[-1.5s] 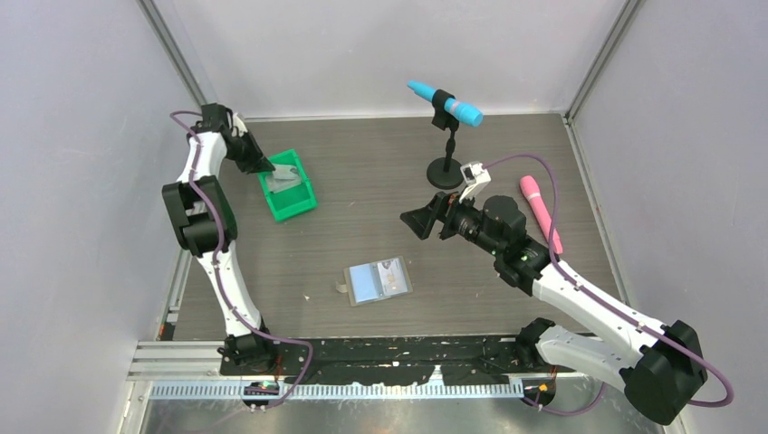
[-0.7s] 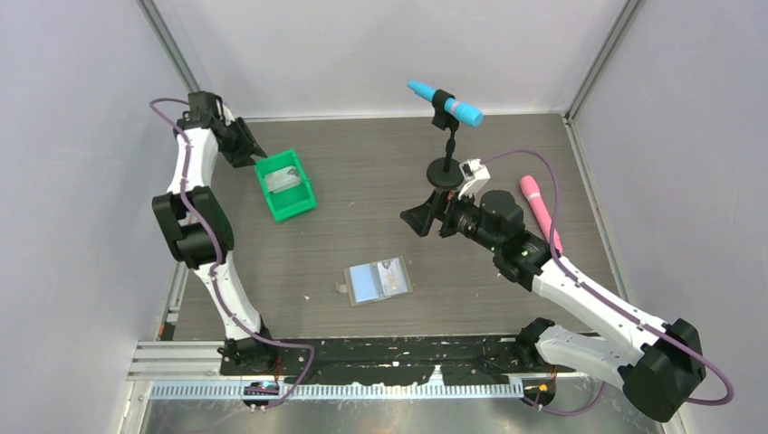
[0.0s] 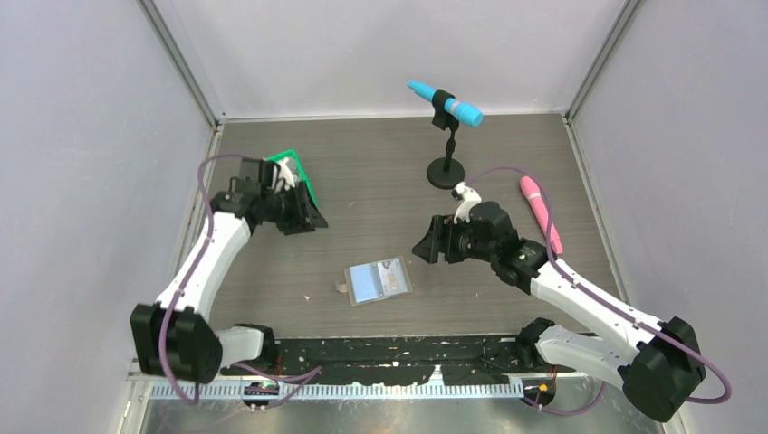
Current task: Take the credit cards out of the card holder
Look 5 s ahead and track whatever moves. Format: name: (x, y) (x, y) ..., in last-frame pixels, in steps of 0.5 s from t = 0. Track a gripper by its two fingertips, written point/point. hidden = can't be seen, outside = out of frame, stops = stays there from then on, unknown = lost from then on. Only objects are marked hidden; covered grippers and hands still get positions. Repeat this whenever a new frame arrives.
robot's left gripper: (316, 227)/(327, 223) (363, 272)/(372, 270) (375, 272)/(382, 269) (374, 274)/(381, 272) (375, 274)/(381, 272) (376, 275)/(382, 273) stops
robot's right gripper: (414, 250)/(434, 246) (414, 265)/(424, 264) (408, 266)/(416, 265) (402, 270)/(408, 269) (398, 272)/(403, 271) stops

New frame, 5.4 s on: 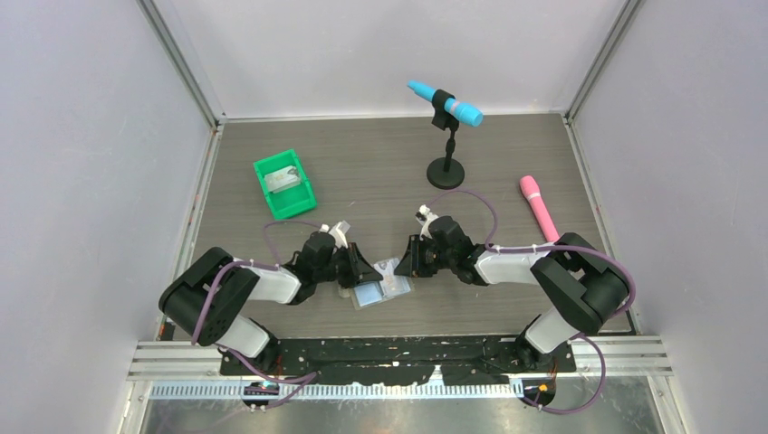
white credit card: (389, 278) (388, 278) (380, 278) (372, 278) (371, 284) (378, 293) (377, 287) (369, 270) (374, 250) (377, 243) (379, 242)
robot's left gripper: (380, 277)/(382, 276) (379, 275)/(380, 275) (376, 274)/(376, 274) (366, 277)/(366, 277) (366, 282)/(366, 282) (371, 289)/(372, 289) (370, 286)/(374, 287) (362, 266)/(371, 268) (362, 258)/(367, 258) (363, 251)/(365, 250) (366, 250)/(366, 250)
robot's right gripper: (395, 272)/(399, 272) (395, 272)/(399, 272) (396, 271)/(399, 271) (401, 272)/(406, 271) (386, 257)/(392, 249) (387, 283)/(389, 273) (384, 282)/(384, 282) (378, 261)/(378, 261) (387, 244)/(387, 244) (393, 239)/(393, 239) (392, 239)/(392, 239)

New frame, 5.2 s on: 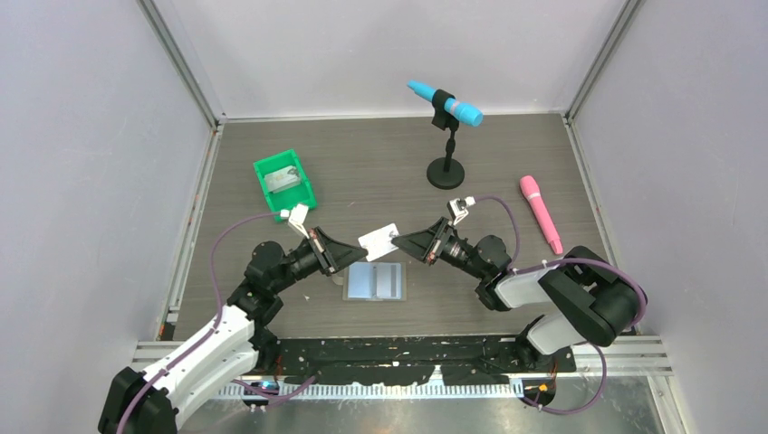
white credit card: (379, 242) (369, 225) (317, 186) (285, 176) stops
robot's left gripper: (366, 249)/(366, 249) (356, 233)/(356, 233) (306, 192)/(307, 191) (278, 180)/(278, 179) (270, 162)/(271, 162) (273, 169)/(274, 168) (275, 170)/(276, 169) (271, 168)/(275, 165) (268, 164)/(275, 158) (316, 219)/(325, 215) (337, 260)/(347, 258)
robot's right gripper: (392, 239)/(392, 240) (399, 237)/(402, 243) (406, 244)/(418, 241) (407, 247)/(425, 241) (407, 245)/(426, 242) (404, 242)/(424, 240) (404, 242)/(425, 240) (404, 242)/(425, 240) (409, 242)/(433, 242) (413, 249)/(435, 249) (410, 274)/(425, 274)

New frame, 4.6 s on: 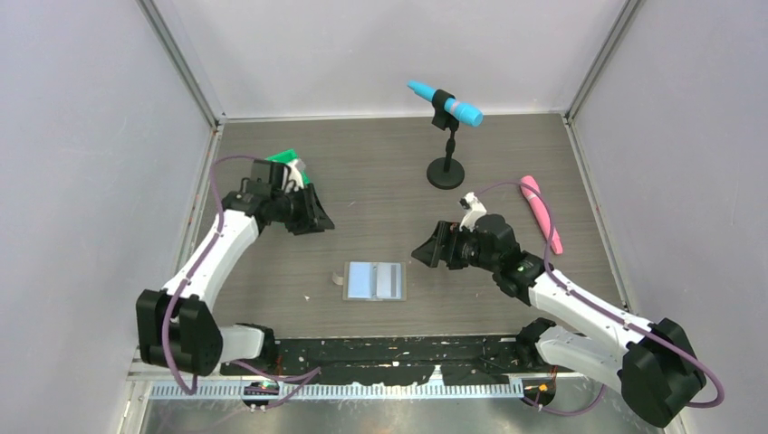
robot's left gripper: (325, 228)/(333, 225) (339, 266)/(347, 264) (344, 276)/(350, 275) (350, 283)/(354, 282) (356, 284)/(359, 284) (358, 286)/(361, 285) (360, 288)/(363, 287) stops
robot's right gripper: (414, 253)/(434, 253) (406, 277)/(421, 277) (396, 281)/(408, 281) (392, 277)/(404, 277) (393, 278)/(405, 278) (392, 277)/(404, 277) (379, 273)/(390, 274) (396, 274)/(410, 273) (399, 277)/(413, 277) (394, 275)/(406, 275) (392, 274)/(398, 274)

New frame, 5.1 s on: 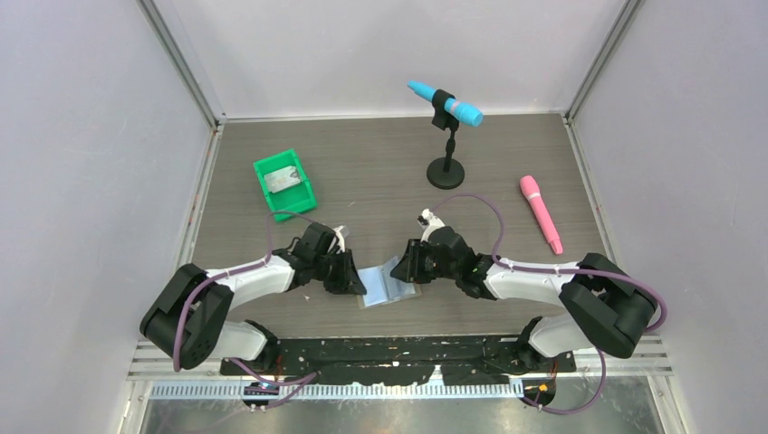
robot's left gripper: (363, 291)/(366, 291) (363, 291)/(366, 290) (360, 290)/(364, 288) (355, 287)/(361, 285) (345, 285)/(351, 283) (330, 275)/(336, 273) (329, 277)/(335, 275) (330, 281)/(336, 279) (344, 282)/(349, 280) stops
robot's right gripper: (391, 274)/(397, 273) (383, 274)/(389, 274) (376, 280)/(382, 279) (390, 280)/(400, 278) (374, 275)/(389, 269) (365, 287)/(392, 275) (364, 288)/(392, 275) (368, 287)/(389, 277) (371, 286)/(382, 280) (374, 283)/(387, 277) (400, 270)/(416, 264)

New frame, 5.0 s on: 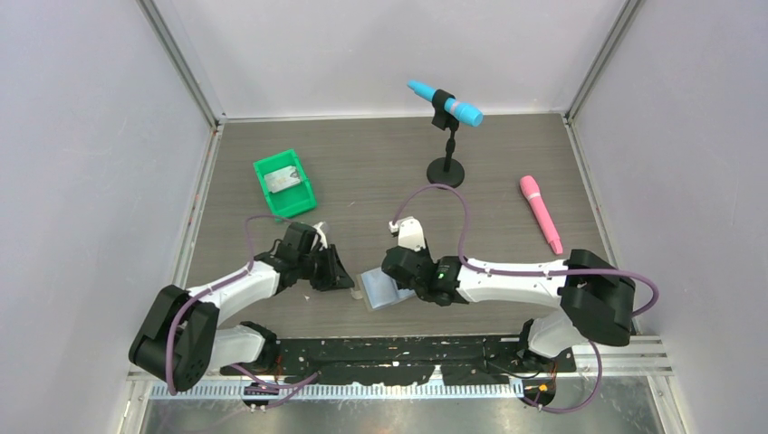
robot's left gripper: (348, 285)/(353, 283) (351, 287)/(357, 285) (353, 290)/(358, 287) (356, 289)/(356, 289) (355, 291)/(355, 291) (355, 292)/(355, 292) (355, 290)/(357, 290) (357, 287)/(364, 285) (361, 294)/(365, 293) stops
robot's right gripper: (401, 270)/(416, 264) (381, 269)/(402, 260) (371, 290)/(392, 279) (375, 290)/(391, 281) (385, 285)/(402, 276) (393, 280)/(411, 272) (413, 274)/(431, 267) (404, 268)/(423, 261) (383, 284)/(404, 273) (381, 288)/(402, 277) (380, 290)/(402, 278)

